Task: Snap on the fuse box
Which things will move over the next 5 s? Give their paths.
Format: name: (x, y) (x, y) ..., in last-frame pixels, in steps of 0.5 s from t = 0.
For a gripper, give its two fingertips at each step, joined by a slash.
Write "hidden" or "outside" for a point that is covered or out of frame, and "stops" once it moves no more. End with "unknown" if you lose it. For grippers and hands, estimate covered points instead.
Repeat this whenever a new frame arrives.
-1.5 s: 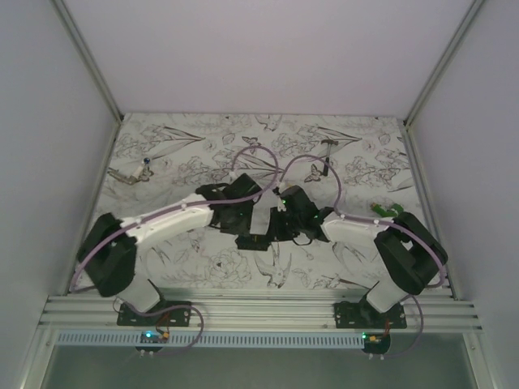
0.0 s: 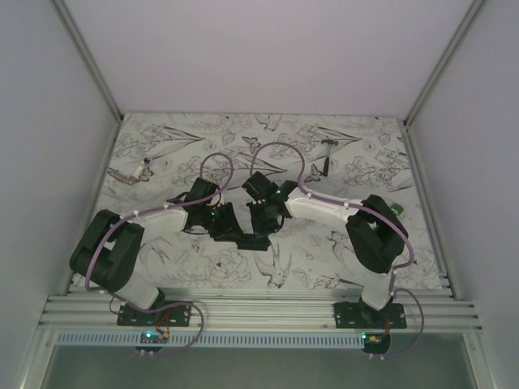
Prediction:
small orange fuse: hidden hidden hidden hidden (297, 213) hidden hidden hidden hidden (277, 211) hidden
robot's left gripper: (238, 240)/(245, 237) (238, 241)/(246, 237) (225, 240)/(244, 232) (221, 243)/(242, 235) (221, 243)/(242, 235) (221, 243)/(242, 235) (220, 244)/(242, 235) (220, 244)/(242, 236) (224, 243)/(245, 236) (242, 225)/(261, 224) (252, 212)/(260, 213)
robot's right gripper: (256, 239)/(256, 239) (254, 233)/(257, 233) (284, 211)/(295, 210) (288, 212)/(299, 211) (291, 211)/(300, 210) (292, 212)/(301, 210) (294, 212)/(301, 208) (294, 212)/(298, 209) (294, 212)/(297, 211) (275, 207)/(280, 207) (257, 202)/(260, 203)

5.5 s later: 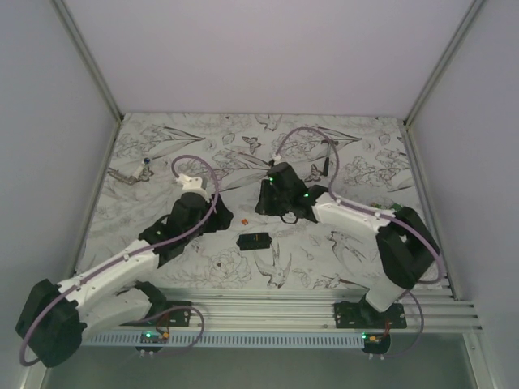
small orange fuse: (244, 221) (245, 222) (245, 222) (245, 222) (245, 222) (246, 220) (246, 211) (246, 209) hidden hidden (250, 209)
robot's left gripper: (216, 215)/(231, 214) (200, 229)/(220, 221) (196, 235)/(218, 225) (197, 235)/(218, 225) (197, 236)/(219, 225) (201, 233)/(222, 223) (217, 224)/(234, 219) (237, 212)/(246, 211) (242, 211)/(246, 210) (247, 211)/(247, 211) (250, 214)/(250, 214)
robot's right gripper: (256, 210)/(263, 210) (236, 216)/(247, 211) (238, 222)/(248, 216) (239, 223)/(247, 217) (240, 222)/(245, 218) (243, 219)/(247, 217) (242, 204)/(248, 203) (243, 205)/(248, 205) (241, 205)/(246, 205) (242, 206)/(249, 207) (261, 196)/(267, 194)

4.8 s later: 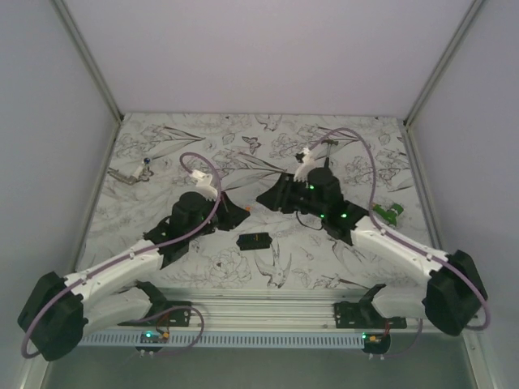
small orange fuse: (247, 208) (254, 211) (255, 213) (257, 215) (257, 217) hidden hidden hidden hidden hidden hidden
robot's left gripper: (248, 212)/(249, 212) (255, 215)/(255, 215) (258, 219)/(258, 219) (259, 220)/(260, 220) (259, 220)/(260, 221) (231, 230)/(240, 230) (230, 240)/(243, 237) (241, 245)/(254, 240) (250, 249)/(263, 244) stops
robot's right gripper: (257, 199)/(264, 199) (258, 208)/(261, 203) (258, 214)/(259, 209) (258, 215)/(258, 213) (258, 215)/(258, 215) (258, 220)/(258, 220) (265, 229)/(265, 229) (266, 233)/(266, 233) (268, 230)/(268, 230) stops

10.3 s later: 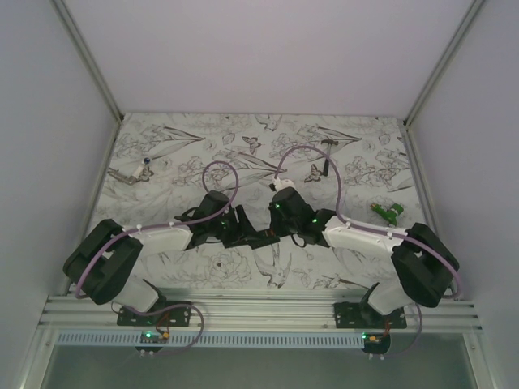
black fuse box: (263, 238) (263, 238) (263, 237) (264, 235) (269, 236) (271, 237) (272, 237) (272, 237) (272, 237) (275, 235) (277, 235)
small orange fuse: (271, 233) (271, 233) hidden hidden hidden (277, 230) hidden hidden hidden hidden (285, 228)
robot's right gripper: (271, 227)/(273, 226) (272, 229)/(273, 229) (271, 230)/(271, 230) (270, 227)/(270, 227) (276, 227)/(277, 226) (277, 227)/(283, 225) (276, 228)/(281, 226) (275, 231)/(280, 229) (277, 230)/(278, 229) (281, 227)/(281, 227) (287, 225)/(287, 225)

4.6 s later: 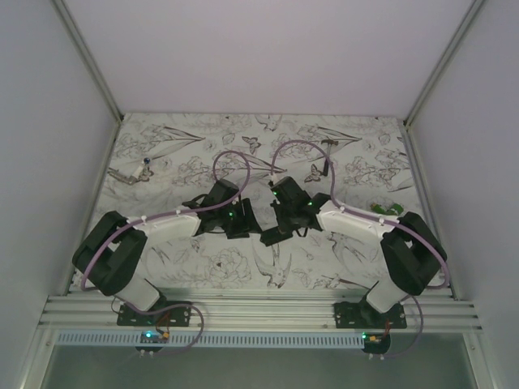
robot's left gripper: (249, 235)/(261, 231) (249, 235)/(261, 231) (249, 235)/(261, 231) (249, 235)/(261, 231) (249, 235)/(262, 231) (248, 236)/(263, 231) (246, 237)/(267, 230) (248, 228)/(270, 233) (267, 229)/(281, 246) (270, 227)/(281, 241) (272, 230)/(280, 241)

